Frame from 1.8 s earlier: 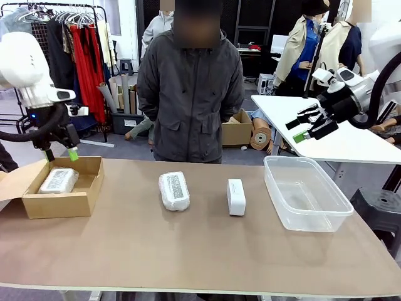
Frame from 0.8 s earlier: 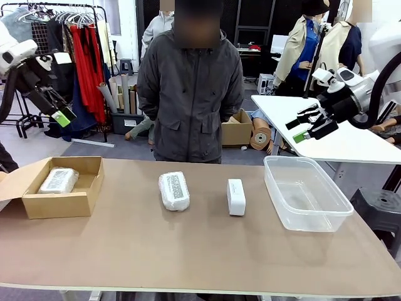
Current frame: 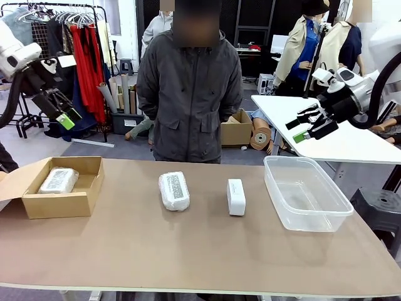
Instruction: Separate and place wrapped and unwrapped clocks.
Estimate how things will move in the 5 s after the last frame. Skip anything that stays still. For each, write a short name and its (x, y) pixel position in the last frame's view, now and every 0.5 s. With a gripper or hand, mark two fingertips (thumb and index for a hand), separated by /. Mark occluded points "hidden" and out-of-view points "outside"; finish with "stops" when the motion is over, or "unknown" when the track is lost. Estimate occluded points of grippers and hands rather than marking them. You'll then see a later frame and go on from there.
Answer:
hand on the left: outside outside outside outside outside (149, 162)/(146, 167) (151, 163)/(148, 168) (152, 163)/(149, 168) (151, 163)/(148, 168) (153, 162)/(150, 167) (159, 159)/(157, 164)
hand on the right: outside outside outside outside outside (232, 164)/(237, 167) (262, 145)/(268, 145) (255, 133)/(260, 140) (233, 154)/(238, 165) stops
robot's left gripper: (71, 127)/(79, 120) (84, 125)/(95, 114) (99, 118)/(107, 106) (104, 110)/(110, 97) stops
robot's right gripper: (288, 128)/(295, 139) (288, 128)/(295, 139) (288, 128)/(295, 139) (288, 128)/(295, 139) (288, 128)/(295, 139) (288, 128)/(295, 139) (288, 128)/(295, 139) (288, 128)/(295, 139) (288, 128)/(295, 139) (288, 128)/(295, 139) (282, 125)/(286, 136)

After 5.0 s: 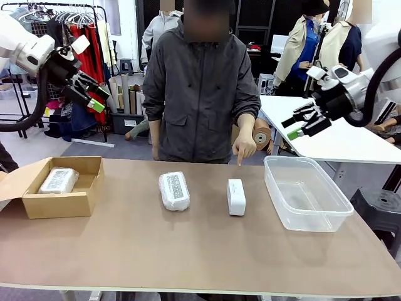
hand on the left: (159, 159)/(157, 164) (166, 160)/(164, 165) stops
robot's right gripper: (282, 125)/(286, 136) (257, 130)/(250, 139) (260, 142)/(247, 154) (261, 145)/(247, 159) (260, 150)/(242, 162) (259, 153)/(239, 165) (259, 153)/(239, 165) (259, 156)/(238, 167) (261, 160)/(238, 169) (254, 174)/(231, 175) (254, 188)/(228, 188)

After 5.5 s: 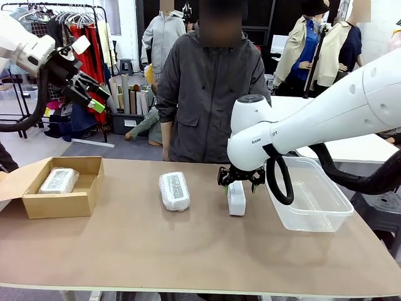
white unwrapped clock: (236, 197) (236, 197) (236, 197) (239, 196) (239, 190) (232, 150) (230, 132) (230, 117) (230, 117) (229, 117) (236, 117)
hand on the left: (169, 161)/(167, 165) (169, 161)/(167, 165) (169, 161)/(167, 165) (167, 161)/(165, 166) (166, 162)/(164, 166) (167, 159)/(164, 163) (169, 147)/(167, 152) (169, 147)/(166, 152) (170, 149)/(168, 154) outside outside
hand on the right: outside outside outside outside outside (246, 162)/(249, 166) outside (236, 154)/(237, 158) outside outside outside
robot's right gripper: (253, 192)/(228, 192) (254, 194)/(229, 193) (249, 197)/(229, 196) (245, 198)/(232, 197) (245, 186)/(231, 187) (239, 150)/(225, 152) (237, 128)/(223, 133) (237, 114)/(224, 117) stops

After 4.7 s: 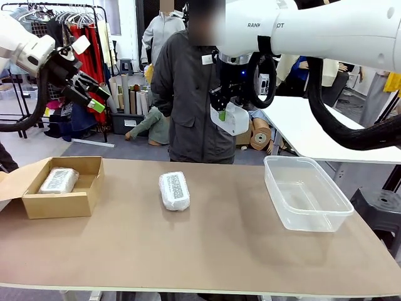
white unwrapped clock: (229, 117) (241, 117) (253, 117) (284, 135) (307, 148) (311, 151) (308, 157) (305, 164) (303, 173) (300, 184) (300, 190)
robot's right gripper: (236, 115)/(223, 119) (236, 115)/(222, 119) (248, 109)/(237, 111) (290, 133)/(280, 134) (317, 151)/(304, 150) (317, 150)/(303, 148) (316, 155)/(302, 152) (312, 164)/(299, 162) (309, 174)/(296, 172) (305, 186)/(292, 185) (307, 191)/(294, 190)

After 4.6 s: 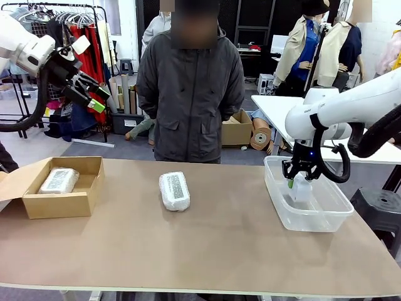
white unwrapped clock: (299, 186) (301, 191) (302, 194) stops
robot's right gripper: (305, 187)/(292, 187) (307, 192)/(294, 191) (310, 194)/(295, 193) (317, 192)/(292, 191) (322, 181)/(297, 180) (322, 182)/(297, 181) (321, 181)/(296, 181) (324, 155)/(302, 163) (298, 134)/(292, 147) (282, 118)/(285, 131) (280, 109)/(287, 115)

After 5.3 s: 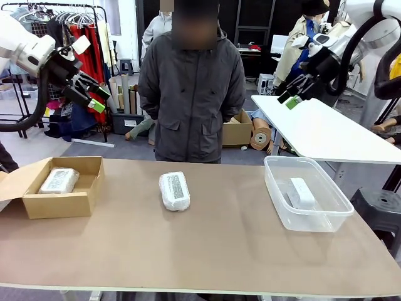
hand on the left: outside outside (167, 152)/(165, 157) (169, 157)/(167, 160) (155, 157)/(151, 159) (143, 157)/(138, 158) (139, 157)/(134, 158) (141, 157)/(136, 158) (159, 155)/(155, 160) (177, 152)/(174, 161) (176, 150)/(173, 159)
robot's right gripper: (280, 101)/(288, 105) (284, 91)/(291, 96) (297, 92)/(303, 99) (299, 95)/(305, 102) (299, 96)/(306, 104) (296, 106)/(306, 115) stops

